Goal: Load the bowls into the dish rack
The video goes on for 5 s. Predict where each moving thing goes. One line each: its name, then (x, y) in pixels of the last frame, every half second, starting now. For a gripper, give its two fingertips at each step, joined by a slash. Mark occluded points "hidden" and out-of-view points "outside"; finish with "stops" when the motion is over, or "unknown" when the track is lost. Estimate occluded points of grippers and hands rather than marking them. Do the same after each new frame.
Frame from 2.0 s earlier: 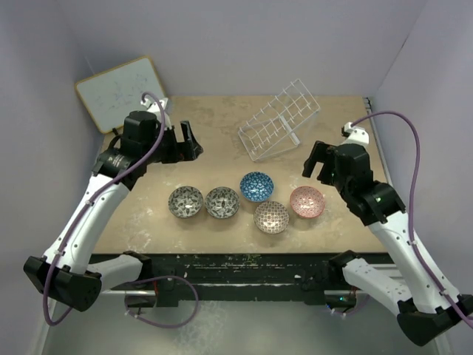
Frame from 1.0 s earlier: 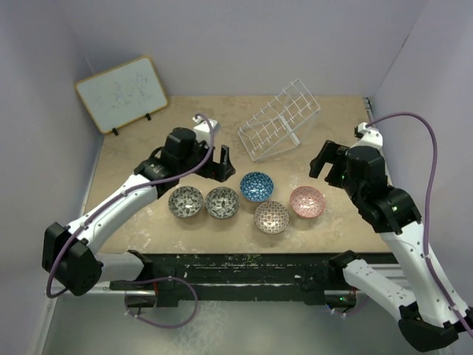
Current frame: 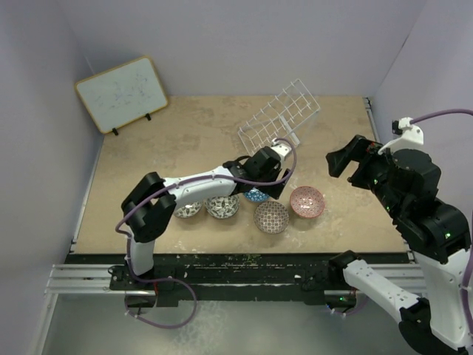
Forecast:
blue bowl with red-and-white patterned outside: (256, 186) (256, 186) hidden hidden hidden (226, 144) (212, 152) (204, 158) (208, 160) hidden hidden
robot's left gripper: (262, 179)/(280, 190) (263, 184)/(275, 191) (265, 188)/(269, 191) (266, 187)/(267, 187) (264, 147)/(265, 147) (240, 132)/(240, 132) (226, 139)/(227, 139) (215, 156)/(217, 156) (217, 158)/(223, 159) (218, 159)/(220, 160) (218, 160)/(218, 160)
robot's right gripper: (329, 153)/(359, 161) (330, 156)/(359, 164) (330, 157)/(359, 165) (330, 158)/(359, 166) (331, 157)/(360, 165) (331, 156)/(360, 165) (326, 159)/(354, 167) (328, 162)/(356, 169) stops

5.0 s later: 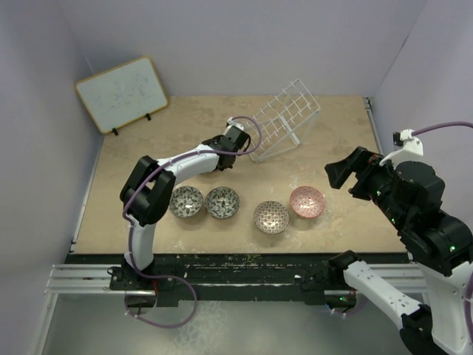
blue bowl with red-and-white patterned outside: hidden hidden (220, 146) (235, 134) (243, 131) (244, 132) (247, 131) (255, 132) (252, 129) (250, 129) (249, 133)
robot's left gripper: (218, 160)/(218, 160) (218, 160)/(218, 160) (231, 138)/(231, 138) (234, 130)/(234, 130) (240, 126)/(240, 126) (239, 128)/(239, 128) (242, 127)/(242, 127) (251, 128)/(251, 128) (249, 127)/(249, 127) (243, 125)/(243, 125) (243, 130)/(243, 130)
robot's right gripper: (328, 164)/(355, 171) (329, 165)/(356, 173) (332, 167)/(360, 175) (335, 169)/(363, 178) (344, 170)/(373, 180) (342, 166)/(372, 177) (339, 165)/(370, 175) (343, 165)/(374, 174) (341, 164)/(373, 173) (338, 163)/(370, 172) (338, 163)/(369, 171)

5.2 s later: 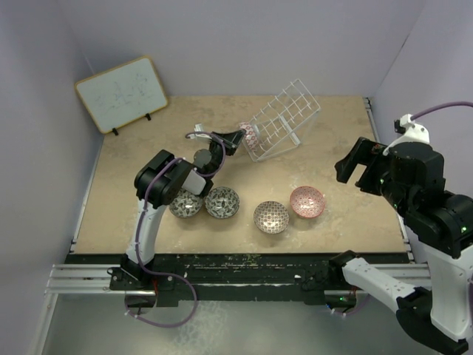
blue bowl with red-and-white patterned outside: (249, 135) (250, 134) (252, 132) (254, 133) (256, 134) (260, 132) (265, 128) (268, 125) (269, 126) (269, 130) (270, 132)
white wire dish rack: (279, 121) (279, 121) (280, 121) (283, 120) (286, 119) (290, 117) (296, 115) (300, 114) stops
leaf-patterned bowl with pink outside: (222, 203) (222, 203) (222, 203) (220, 199) (218, 196) (219, 192) (222, 187) stops
robot's left gripper: (243, 130)/(243, 130) (244, 129)/(244, 129) (246, 126)/(246, 126) (245, 131)/(245, 131) (247, 129)/(247, 129) (252, 120)/(252, 120) (255, 125)/(255, 125) (258, 120)/(258, 120) (258, 121)/(258, 121) (259, 126)/(259, 126) (260, 130)/(258, 126)
robot's right gripper: (338, 162)/(369, 171) (336, 162)/(368, 169) (331, 164)/(363, 169) (329, 164)/(361, 168) (327, 161)/(359, 165) (323, 158)/(355, 161) (321, 157)/(353, 160) (320, 152)/(351, 155) (318, 151)/(349, 154) stops

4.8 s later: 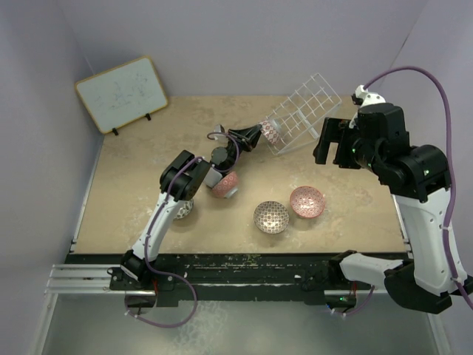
leaf-patterned bowl with pink outside: (224, 185) (222, 186) (219, 188) (218, 193) (230, 199) (231, 201) (232, 201) (233, 201) (233, 201) (233, 200) (233, 194)
robot's left gripper: (260, 129)/(259, 127) (258, 131)/(255, 126) (255, 137)/(251, 130) (250, 141)/(247, 133) (253, 135)/(252, 127) (255, 129)/(255, 121) (247, 139)/(254, 134) (232, 182)/(243, 183) (235, 198)/(246, 200) (242, 198)/(254, 201) (246, 199)/(249, 200)
robot's right gripper: (316, 151)/(348, 153) (315, 149)/(346, 152) (315, 147)/(346, 150) (319, 149)/(350, 152) (328, 151)/(359, 154) (329, 151)/(360, 154) (332, 152)/(363, 155) (330, 154)/(360, 156) (331, 156)/(361, 157) stops

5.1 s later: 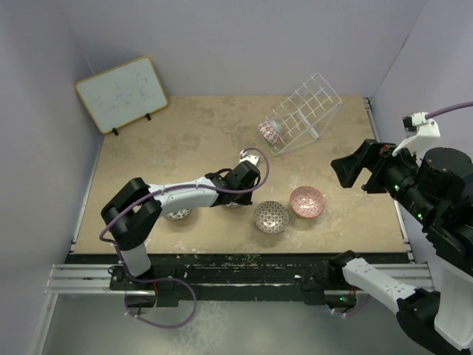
leaf-patterned bowl with pink outside: (234, 192) (253, 193) (271, 194) (271, 192) (272, 192) (272, 191) (269, 190) (265, 186) (266, 153) (276, 132) (282, 121)
brown lattice-patterned bowl: (271, 217) (276, 221) (282, 225) stops
robot's left gripper: (246, 197)/(249, 198) (249, 187)/(249, 187) (254, 162)/(254, 162) (266, 174)/(274, 181) (277, 179)/(286, 197) (276, 186)/(281, 201) (276, 194)/(278, 199) (275, 200)/(275, 200) (272, 150)/(272, 150) (283, 130)/(283, 130) (280, 112)/(280, 112)
robot's right gripper: (334, 158)/(364, 160) (334, 158)/(365, 160) (338, 156)/(369, 158) (337, 158)/(368, 160) (338, 161)/(369, 163) (340, 161)/(371, 164) (341, 162)/(372, 165) (341, 162)/(373, 165) (343, 162)/(375, 165) (343, 163)/(375, 166) (342, 156)/(375, 158)

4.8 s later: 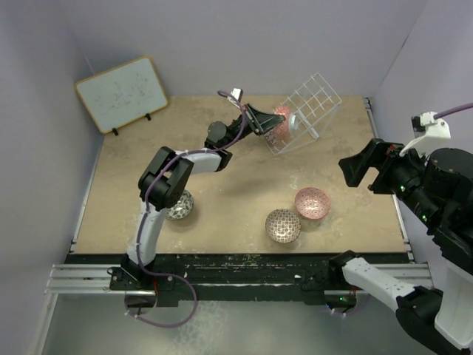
leaf-patterned bowl with pink outside: (285, 123) (278, 116) (278, 115) (277, 115) (276, 118) (277, 120) (277, 121) (276, 125) stops
robot's left gripper: (283, 117)/(283, 117) (274, 110)/(274, 110) (275, 108)/(275, 108) (273, 108)/(273, 108) (271, 111)/(271, 111) (272, 112)/(272, 112) (273, 114)/(272, 114) (272, 118)/(271, 117) (269, 123)/(268, 120) stops

